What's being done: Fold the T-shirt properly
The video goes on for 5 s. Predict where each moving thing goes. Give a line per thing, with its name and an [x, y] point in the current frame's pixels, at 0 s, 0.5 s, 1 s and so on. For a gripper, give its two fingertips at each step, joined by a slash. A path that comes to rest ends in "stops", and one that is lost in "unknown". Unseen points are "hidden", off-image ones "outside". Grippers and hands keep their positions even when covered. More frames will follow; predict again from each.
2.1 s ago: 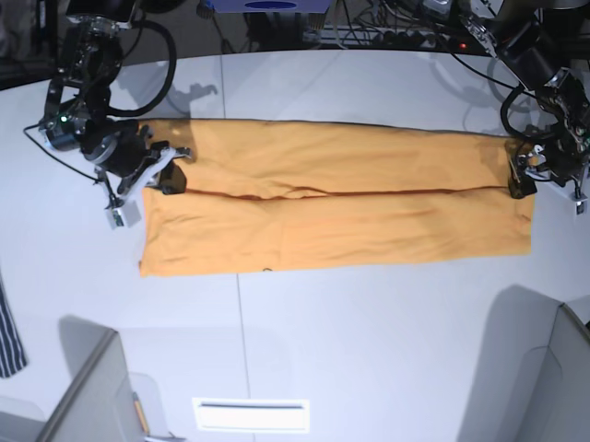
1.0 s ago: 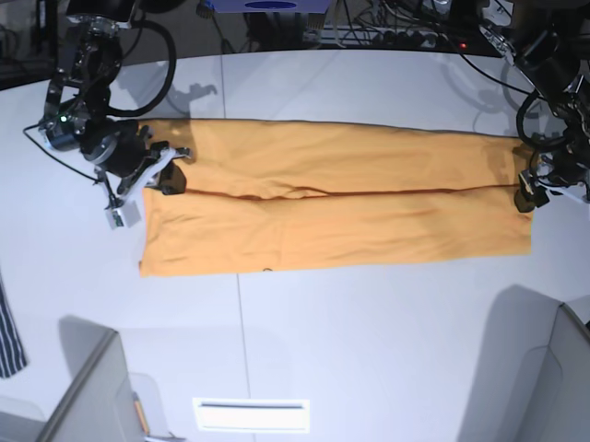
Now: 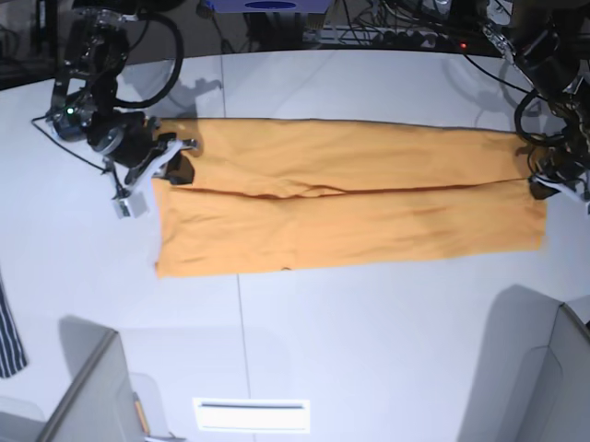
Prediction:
orange T-shirt: [343, 194] [356, 193] [343, 194] [329, 194] [322, 194] [319, 194] stops
robot's left gripper: [536, 195]/[534, 196] [532, 204]/[529, 204] [451, 208]/[448, 207] [403, 203]/[400, 201] [374, 196]/[371, 195] [353, 200]/[350, 198] [354, 200]/[352, 198] [354, 200]/[352, 198] [356, 205]/[330, 191] [347, 202]/[329, 193] [518, 179]/[518, 179]
robot's right gripper: [187, 187]/[187, 187] [192, 190]/[192, 190] [195, 190]/[195, 190] [195, 190]/[195, 190] [195, 190]/[195, 190] [195, 190]/[195, 190] [195, 189]/[195, 189] [195, 189]/[195, 189] [195, 189]/[195, 189] [193, 199]/[193, 199] [197, 224]/[178, 214]

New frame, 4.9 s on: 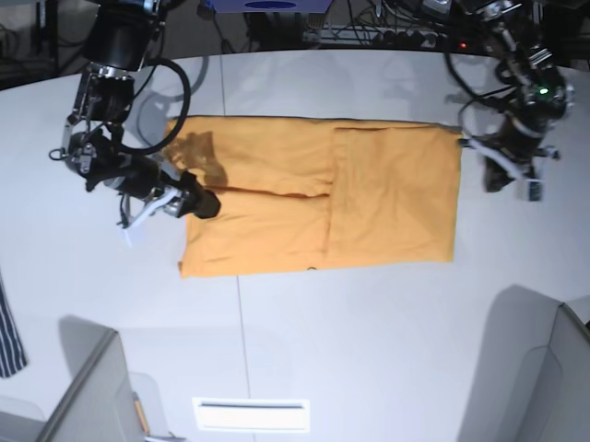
orange T-shirt: [317, 194] [317, 194] [317, 195] [318, 196] [318, 198] [324, 200] [338, 202] [353, 205] [362, 205] [366, 204] [371, 202]
robot's left gripper: [484, 188]/[484, 188] [543, 166]/[543, 166] [543, 167]/[543, 167] [523, 168]/[523, 168] [511, 182]/[511, 182] [464, 191]/[464, 191] [434, 198]/[434, 198] [431, 198]/[431, 198] [433, 197]/[433, 197] [435, 194]/[435, 194] [436, 192]/[436, 192]
robot's right gripper: [210, 218]/[190, 208] [183, 219]/[166, 207] [227, 211]/[209, 203] [232, 216]/[216, 206] [224, 206]/[223, 205] [218, 215]/[218, 214] [256, 236]/[255, 236] [328, 252]/[327, 252] [361, 265]/[360, 265] [386, 242]/[385, 242] [399, 233]/[398, 233]

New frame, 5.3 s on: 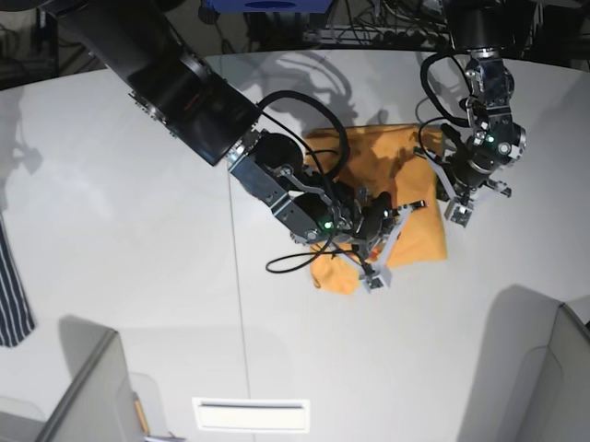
robot's left gripper: [436, 190]/[436, 190] [515, 178]/[515, 178] [571, 160]/[571, 160] [570, 161]/[570, 161] [568, 158]/[568, 158] [568, 157]/[568, 157] [568, 158]/[568, 158] [572, 159]/[572, 159] [572, 159]/[572, 159] [522, 200]/[522, 200] [462, 195]/[429, 195]
robot's right gripper: [395, 237]/[394, 237] [390, 234]/[388, 234] [430, 215]/[392, 223] [481, 200]/[444, 216] [407, 251]/[407, 251] [343, 224]/[343, 224] [452, 140]/[452, 140] [354, 242]/[353, 242] [365, 243]/[365, 243] [398, 297]/[398, 297] [278, 291]/[278, 291]

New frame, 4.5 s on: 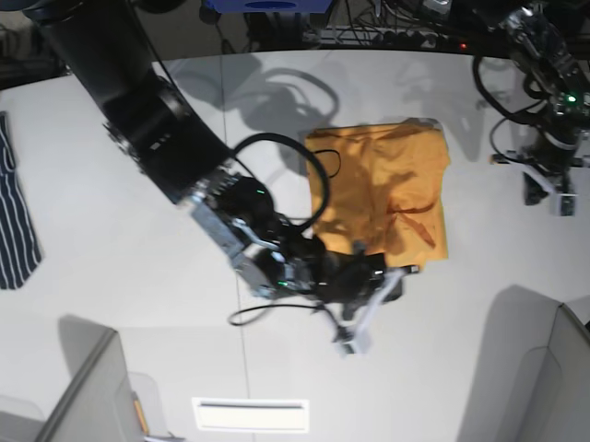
orange T-shirt: [376, 203] [376, 203] [376, 203] [376, 203] [376, 203] [378, 203] [382, 201] [386, 198] [390, 195] stops
robot's left gripper: [522, 200]/[522, 200] [462, 195]/[429, 195] [435, 208]/[416, 215] [397, 231]/[379, 240] [391, 246]/[390, 248] [427, 249]/[426, 251] [439, 262]/[438, 263] [461, 253]/[460, 255] [527, 201]/[515, 232] [521, 157]/[521, 157] [497, 173]/[473, 191]
robot's right gripper: [398, 297]/[398, 297] [278, 291]/[278, 291] [282, 273]/[282, 273] [283, 273]/[283, 273] [282, 273]/[282, 273] [297, 246]/[297, 246] [338, 195]/[338, 195] [333, 198]/[333, 198] [372, 224]/[372, 224] [378, 208]/[378, 208] [273, 208]/[272, 208]

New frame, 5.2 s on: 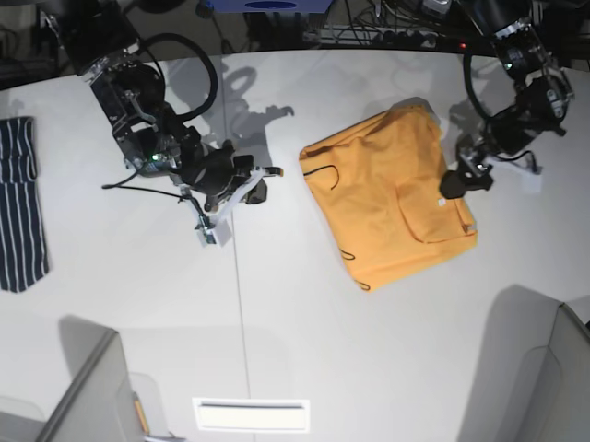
orange T-shirt: [392, 193] [389, 195] [409, 183] [379, 178] [352, 181] [328, 182] [304, 177] [298, 179] [299, 184] [303, 192] [303, 192]
robot's left gripper: [465, 171]/[445, 194] [426, 181]/[412, 212] [443, 177]/[441, 180] [409, 181]/[405, 182] [387, 211]/[385, 206] [339, 212]/[339, 207] [314, 220]/[314, 214] [307, 221]/[307, 215] [308, 234]/[310, 219] [308, 324]/[298, 268] [397, 271]/[397, 271]
robot's right gripper: [261, 203]/[261, 203] [264, 202]/[263, 202] [263, 198]/[263, 198] [187, 194]/[187, 194] [144, 158]/[144, 158] [150, 149]/[150, 149] [150, 141]/[150, 141] [153, 130]/[153, 130] [153, 130]/[153, 130] [152, 133]/[152, 133] [152, 153]/[152, 153]

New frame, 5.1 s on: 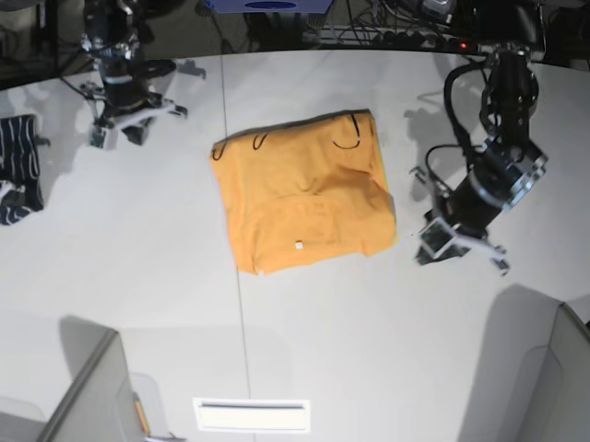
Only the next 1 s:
robot's left gripper: [419, 258]/[419, 258] [454, 95]/[454, 95] outside
robot's right gripper: [139, 147]/[138, 147] [153, 68]/[153, 68] outside

